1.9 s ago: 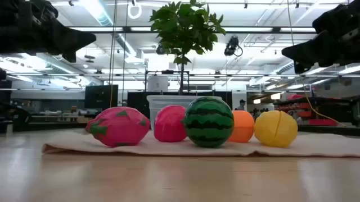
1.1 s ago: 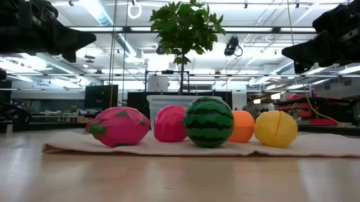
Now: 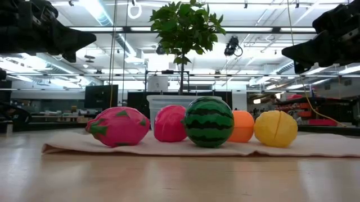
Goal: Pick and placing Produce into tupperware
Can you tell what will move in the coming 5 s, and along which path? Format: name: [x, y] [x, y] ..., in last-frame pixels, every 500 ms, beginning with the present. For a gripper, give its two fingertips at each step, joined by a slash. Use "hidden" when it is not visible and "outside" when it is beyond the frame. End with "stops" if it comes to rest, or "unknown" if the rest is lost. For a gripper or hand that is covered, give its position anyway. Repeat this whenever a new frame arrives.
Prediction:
robot's left gripper: [96, 39]/[95, 38] [96, 39]/[95, 38] [96, 39]/[95, 38] [96, 39]/[95, 38] [96, 39]/[95, 38] [96, 39]/[95, 38] [96, 39]/[95, 38] [96, 39]/[95, 38] [96, 38]/[95, 37] outside outside
robot's right gripper: [282, 53]/[281, 54] [282, 53]/[281, 54] [282, 53]/[281, 54] [282, 53]/[281, 54] [282, 53]/[281, 54] [282, 53]/[281, 54] [282, 53]/[281, 54] [282, 53]/[281, 54] [282, 53]/[281, 54] [283, 6]/[282, 7] outside

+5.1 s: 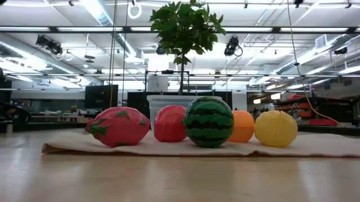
yellow toy pineapple: [276, 129] [276, 129] [276, 129] [276, 129] [276, 129] [276, 129] [276, 129] [277, 129] [270, 129] [268, 120] [268, 109]
robot's left gripper: outside outside outside [100, 23]/[97, 13] [106, 22]/[103, 13] [109, 21]/[106, 11] [108, 20]/[107, 11] [107, 19]/[106, 10] [104, 16]/[102, 6] stops
robot's right gripper: outside outside outside outside/[261, 21] [303, 47]/[269, 65] [322, 65]/[270, 74] [323, 117]/[266, 107] [311, 130]/[258, 119] [295, 130]/[247, 121] [305, 144]/[265, 138] [287, 124]/[250, 115]

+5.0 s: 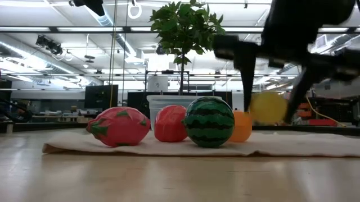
yellow toy pineapple: [268, 108] [208, 16] [171, 15] [162, 5] [162, 14] [169, 45] [181, 65] [176, 82] [181, 90] [188, 91] [185, 83]
robot's right gripper: [286, 119]/[249, 110] [211, 14]/[190, 9] [157, 9]/[157, 16] outside [150, 8]/[155, 18] [156, 36]/[161, 47] [169, 61]/[181, 69] [164, 84]/[177, 92] [169, 89]/[182, 93] [175, 94]/[189, 100] [166, 69]/[180, 76]

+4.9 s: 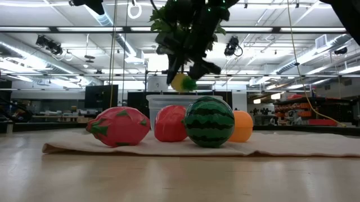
yellow toy pineapple: [183, 83] [189, 84] [194, 86] [198, 90] [200, 90] hidden hidden hidden hidden hidden hidden
robot's right gripper: [169, 83]/[183, 90] [176, 69]/[190, 76] [179, 92]/[193, 96] [185, 94]/[199, 97] [186, 94]/[199, 97] [184, 94]/[199, 97] [182, 89]/[196, 92] [184, 66]/[195, 72] outside/[200, 19] outside outside/[275, 18]

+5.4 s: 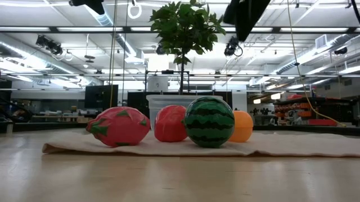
orange toy fruit: [237, 126] [237, 126] [237, 126] [237, 126] [237, 126] [237, 126] [238, 126] [240, 126] [243, 122] [246, 89] [242, 64]
robot's left gripper: [103, 14]/[102, 3] [98, 18]/[96, 8] [98, 19]/[96, 10] [110, 3]/outside outside outside outside outside outside outside outside
robot's right gripper: [257, 20]/[244, 41] [239, 50]/[223, 65] [236, 89]/[221, 96] [234, 106]/[222, 110] [230, 108]/[219, 112] [239, 107]/[223, 112] [249, 126]/[234, 128] [245, 126]/[232, 128] [248, 121]/[236, 124] [251, 97]/[239, 104] [244, 56]/[237, 68]

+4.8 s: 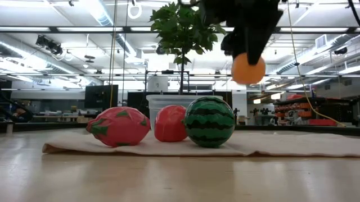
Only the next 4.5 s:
orange toy fruit: [248, 68] [232, 58] [195, 52] [186, 67] [183, 71] [188, 83] [191, 87] [193, 88] hidden hidden
robot's right gripper: [253, 64]/[242, 76] [233, 53]/[228, 65] [195, 46]/[193, 56] [180, 67]/[187, 71] [171, 70]/[187, 74] [180, 84]/[196, 85] [182, 87]/[198, 88] [185, 87]/[201, 88] [184, 87]/[201, 88] [183, 84]/[201, 86]

